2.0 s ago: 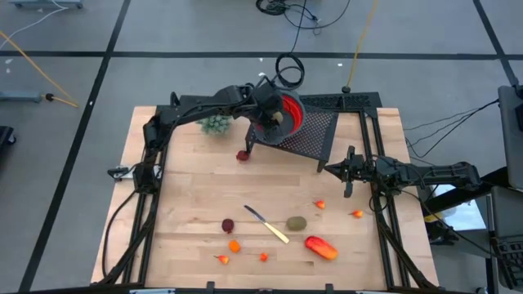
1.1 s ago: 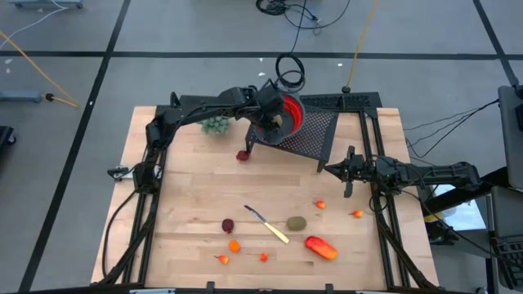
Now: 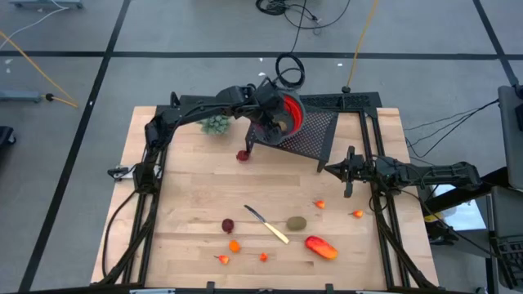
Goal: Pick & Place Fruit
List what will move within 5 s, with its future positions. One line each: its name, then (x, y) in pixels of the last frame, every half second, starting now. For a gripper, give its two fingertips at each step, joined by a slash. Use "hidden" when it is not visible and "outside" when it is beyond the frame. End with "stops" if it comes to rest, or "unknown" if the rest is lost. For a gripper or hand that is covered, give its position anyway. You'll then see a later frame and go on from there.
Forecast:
robot's left gripper: (272, 114)/(279, 128) (265, 108)/(273, 121) (261, 138)/(266, 150) (263, 161)/(265, 168) (258, 178)/(258, 178) (236, 197)/(236, 198) (221, 220)/(222, 220) (220, 222)/(224, 222) (218, 221)/(233, 224) (217, 224)/(233, 224) (220, 226)/(236, 226)

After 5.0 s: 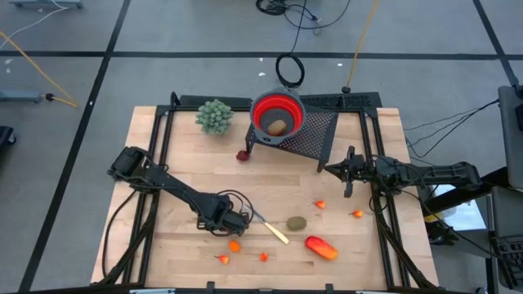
dark red round fruit: hidden hidden hidden hidden (244, 187) (245, 197) (239, 203) (247, 168) (252, 143) (257, 122) (264, 108)
robot's left gripper: (220, 226)/(236, 226) (223, 225)/(233, 226) (217, 220)/(226, 221) (230, 186)/(237, 190) (253, 180)/(256, 190) (253, 194)/(249, 209) (248, 203)/(241, 219) (255, 157)/(253, 165) (256, 131)/(260, 136) (260, 113)/(265, 118) (259, 96)/(265, 103)

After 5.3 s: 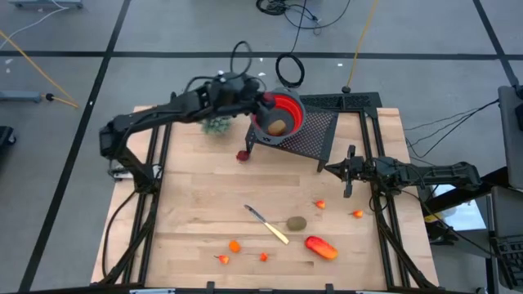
dark red round fruit: (267, 100) (272, 107) (270, 109) (269, 114) (268, 115) (265, 119) stops
robot's left gripper: (270, 95)/(276, 102) (274, 104)/(280, 112) (268, 108)/(273, 116) (269, 111)/(274, 118) (267, 110)/(274, 120) (264, 98)/(272, 109) (262, 102)/(268, 111) (272, 123)/(272, 124) (274, 147)/(274, 147) (252, 157)/(252, 157) (230, 162)/(230, 163)
robot's right gripper: (324, 168)/(324, 168) (324, 168)/(324, 168) (324, 168)/(324, 168) (324, 168)/(324, 168) (324, 168)/(324, 168) (324, 168)/(324, 168) (324, 168)/(324, 168) (324, 167)/(324, 167) (323, 178)/(323, 178) (319, 181)/(319, 181) (308, 200)/(308, 200)

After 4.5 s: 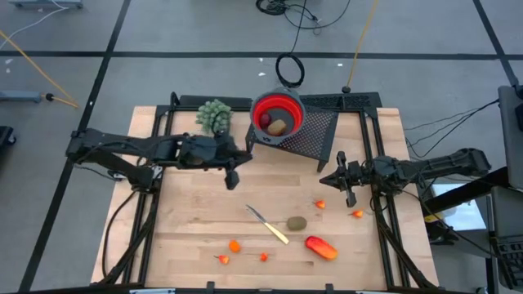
robot's left gripper: (252, 157)/(252, 157) (230, 162)/(230, 163) (215, 164)/(215, 165) (210, 168)/(210, 168) (205, 173)/(205, 173) stops
robot's right gripper: (319, 181)/(319, 181) (308, 200)/(308, 200) (298, 217)/(298, 217) (299, 238)/(299, 238) (302, 254)/(302, 254) (318, 260)/(318, 260) (324, 259)/(325, 258) (321, 263)/(329, 254) (317, 258)/(326, 246) (320, 258)/(328, 244) (317, 261)/(324, 246)

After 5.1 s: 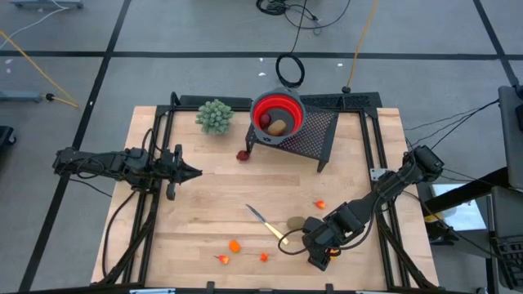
red-orange mango: (321, 247) (321, 247) (322, 247) (324, 247) (325, 246) (325, 246) (325, 245) (324, 243) (317, 232) (306, 205) (302, 201)
robot's right gripper: (318, 259)/(327, 243) (313, 255)/(324, 236) (313, 255)/(324, 236) (315, 255)/(326, 237) (315, 253)/(326, 237) (318, 254)/(330, 238) (318, 253)/(330, 238) (319, 251)/(327, 242) (306, 236)/(311, 228) (299, 210)/(301, 199) (296, 208)/(297, 195)

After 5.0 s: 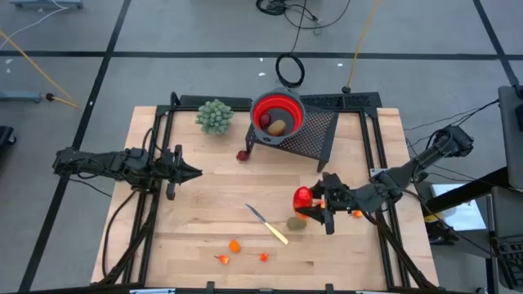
red-orange mango: (302, 202) (302, 194) (299, 185) (301, 188) (308, 202) (318, 211) (303, 172) (298, 133) (297, 108) (289, 104) (281, 100)
robot's right gripper: (296, 208)/(297, 195) (295, 201)/(297, 184) (292, 190)/(294, 174) (291, 189)/(293, 172) (300, 211)/(296, 191) (318, 224)/(308, 202) (294, 185)/(295, 165) (289, 130)/(298, 117) (290, 108)/(298, 99) (283, 105)/(291, 96) (273, 105)/(281, 96)

